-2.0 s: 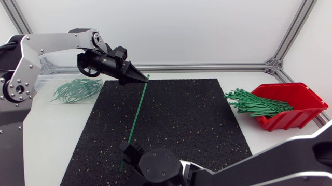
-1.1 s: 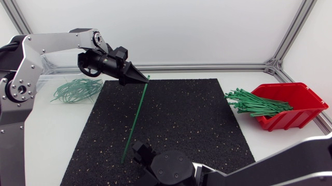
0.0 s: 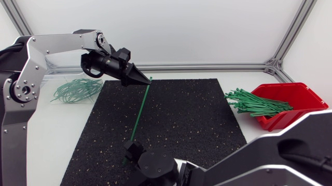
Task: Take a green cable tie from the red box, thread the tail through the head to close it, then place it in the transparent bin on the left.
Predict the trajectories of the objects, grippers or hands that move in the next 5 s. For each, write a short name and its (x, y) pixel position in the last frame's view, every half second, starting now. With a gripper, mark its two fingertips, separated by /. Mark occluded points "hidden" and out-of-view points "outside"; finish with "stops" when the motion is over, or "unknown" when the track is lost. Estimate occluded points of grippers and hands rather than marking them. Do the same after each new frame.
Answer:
green cable tie: (137, 121) (137, 121) (136, 121) (136, 121) (136, 121) (141, 118) (142, 114) (142, 115) (145, 110) (153, 105) (157, 104)
right gripper: (126, 162)/(128, 148) (124, 162)/(126, 149) (123, 159)/(125, 152) (122, 156)/(123, 154) (118, 151)/(120, 149) (125, 147)/(126, 145) (132, 141)/(132, 139) (133, 134)/(133, 132) (140, 123)/(139, 121) (150, 109)/(149, 107) (157, 103)/(156, 100)

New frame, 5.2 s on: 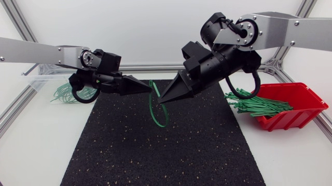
green cable tie: (158, 104) (158, 112) (160, 112) (161, 111) (158, 109) (156, 107) (157, 105) (157, 102) (158, 100) (155, 99) (153, 103)
left gripper: (152, 91)/(152, 89) (154, 97)/(154, 95) (156, 99)/(156, 97) (158, 99)/(158, 97) (155, 96)/(155, 94) (155, 94)/(155, 92) (155, 92)/(155, 90) (155, 92)/(155, 90) (155, 92)/(155, 90) (152, 93)/(152, 91) (151, 94)/(151, 91)
right gripper: (159, 103)/(158, 100) (157, 115)/(156, 113) (158, 117)/(157, 114) (160, 114)/(159, 111) (155, 110)/(154, 107) (151, 105)/(150, 102) (154, 100)/(153, 98) (155, 95)/(155, 92) (157, 89)/(156, 87) (155, 88)/(154, 86) (153, 97)/(152, 94)

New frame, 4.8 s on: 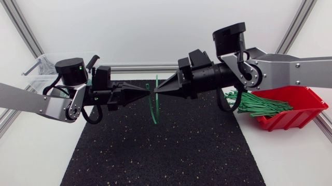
green cable tie: (154, 101) (153, 106) (151, 106) (154, 107) (154, 108) (153, 109) stops
right gripper: (155, 92)/(154, 90) (150, 104)/(150, 101) (145, 106)/(145, 104) (152, 104)/(151, 101) (151, 107)/(150, 104) (147, 107)/(147, 104) (147, 104)/(146, 102) (147, 104)/(147, 101) (147, 100)/(146, 98) stops

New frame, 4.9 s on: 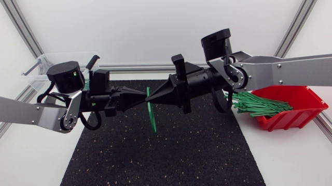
right gripper: (146, 101)/(145, 98) (147, 104)/(146, 101) (146, 105)/(145, 102) (146, 104)/(146, 102) (147, 104)/(146, 101) (147, 103)/(147, 101) (147, 102)/(147, 100) (148, 100)/(147, 98) (149, 98)/(148, 95) (153, 95)/(151, 90) (155, 94)/(153, 87)

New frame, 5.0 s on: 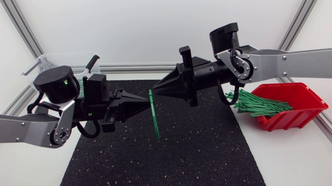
green cable tie: (154, 115) (155, 115) (154, 115) (154, 114) (153, 113) (153, 110) (153, 104) (131, 84) (104, 60) (77, 37) (67, 40)
left gripper: (154, 103)/(154, 101) (154, 103)/(154, 101) (154, 103)/(154, 101) (154, 104)/(154, 102) (153, 105)/(153, 103) (153, 104)/(153, 102) (152, 98)/(152, 96) (128, 79)/(129, 76) (99, 56)/(100, 54) (69, 33)/(71, 31) (60, 34)/(62, 32)
right gripper: (155, 94)/(153, 87) (151, 96)/(147, 91) (150, 94)/(148, 91) (149, 94)/(148, 92) (148, 95)/(147, 93) (150, 96)/(147, 91) (156, 95)/(149, 83) (162, 95)/(153, 81) (169, 94)/(158, 80) (175, 93)/(162, 79) (177, 92)/(164, 79)

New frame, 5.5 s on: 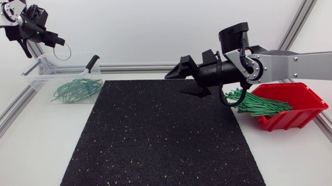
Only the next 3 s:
green cable tie: (62, 51) (73, 88) stops
left gripper: (56, 41)/(58, 39) (58, 44)/(47, 37) (57, 37)/(44, 28) (62, 43)/(46, 34) (61, 58)/(39, 52) (60, 72)/(31, 67) (58, 87)/(27, 83)
right gripper: (178, 91)/(164, 78) (178, 90)/(164, 77) (181, 88)/(166, 77) (193, 78)/(187, 75) (216, 82)/(223, 76) (240, 89)/(260, 85) (255, 97)/(282, 94)

